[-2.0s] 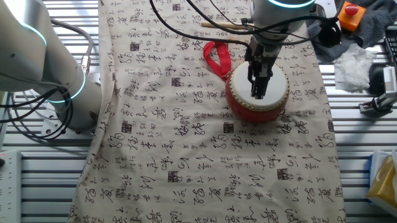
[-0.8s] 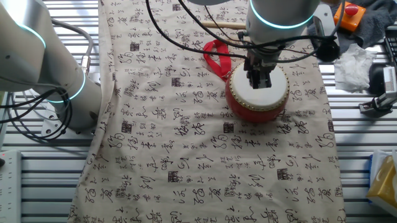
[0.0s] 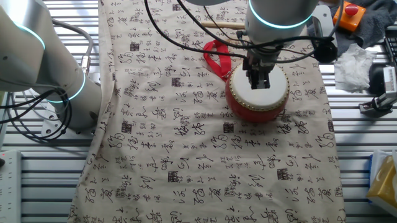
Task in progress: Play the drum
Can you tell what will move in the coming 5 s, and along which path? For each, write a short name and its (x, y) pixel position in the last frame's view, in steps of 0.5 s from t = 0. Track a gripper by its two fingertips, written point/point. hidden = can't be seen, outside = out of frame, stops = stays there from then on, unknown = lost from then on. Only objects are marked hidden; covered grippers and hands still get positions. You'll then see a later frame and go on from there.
gripper: (252, 80)/(252, 80) (252, 80)/(252, 80) (254, 72)/(254, 72) (254, 72)/(254, 72) (254, 72)/(254, 72) (254, 72)/(254, 72) (254, 72)/(254, 72) (254, 72)/(254, 72) (254, 72)/(254, 72) (253, 70)/(253, 70) (249, 48)/(249, 48)

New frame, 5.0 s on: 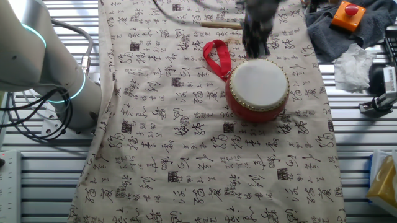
gripper: (249, 57)/(249, 57) (251, 35)/(251, 35) (250, 24)/(250, 24) (253, 18)/(253, 18) (255, 18)/(255, 18) (253, 17)/(253, 17) (251, 18)/(251, 18) (246, 22)/(246, 22) stops

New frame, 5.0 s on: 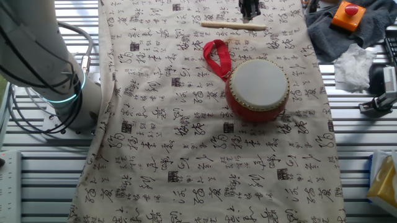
gripper: (245, 23)/(245, 23) (245, 24)/(245, 24) (242, 22)/(242, 22) (234, 18)/(234, 18) (231, 15)/(231, 15) (231, 14)/(231, 16) (230, 10)/(232, 22) (230, 13)/(231, 25) (229, 18)/(230, 27) (228, 21)/(229, 29) (228, 22)/(229, 31)

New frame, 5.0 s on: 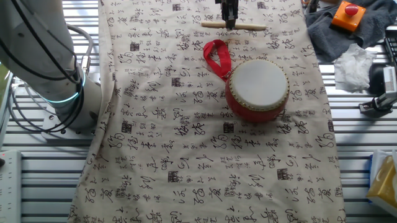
wooden drumstick: (234, 26) (234, 26) (233, 27) (234, 24) (234, 18) (234, 15) (237, 13) (242, 11) stops
gripper: (228, 22)/(229, 31) (228, 23)/(229, 31) (228, 26)/(228, 29) (229, 24)/(229, 27) (229, 18)/(230, 20) (229, 15)/(229, 18) (231, 13)/(232, 16) (238, 10)/(239, 13) stops

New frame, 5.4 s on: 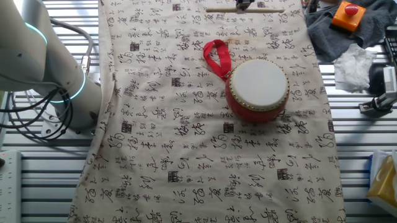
wooden drumstick: (244, 11) (245, 11) (244, 13) (239, 30) (234, 42) (229, 53) (227, 61) stops
gripper: (238, 10)/(239, 13) (238, 10)/(239, 13) (238, 12)/(238, 15) (233, 30)/(233, 33) (226, 43)/(226, 46) (218, 58)/(219, 62) stops

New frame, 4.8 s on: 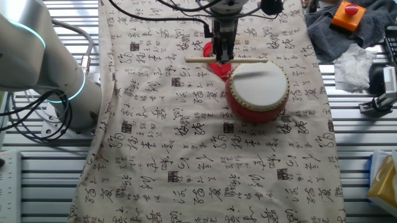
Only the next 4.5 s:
wooden drumstick: (226, 60) (223, 63) (220, 74) (220, 77) (220, 77) (220, 78) (221, 78) (225, 76) stops
gripper: (220, 58)/(221, 61) (218, 60)/(219, 64) (217, 69)/(218, 73) (215, 77)/(216, 81) (216, 78)/(216, 82) (215, 76)/(216, 79) (216, 75)/(216, 78) (221, 74)/(221, 77) stops

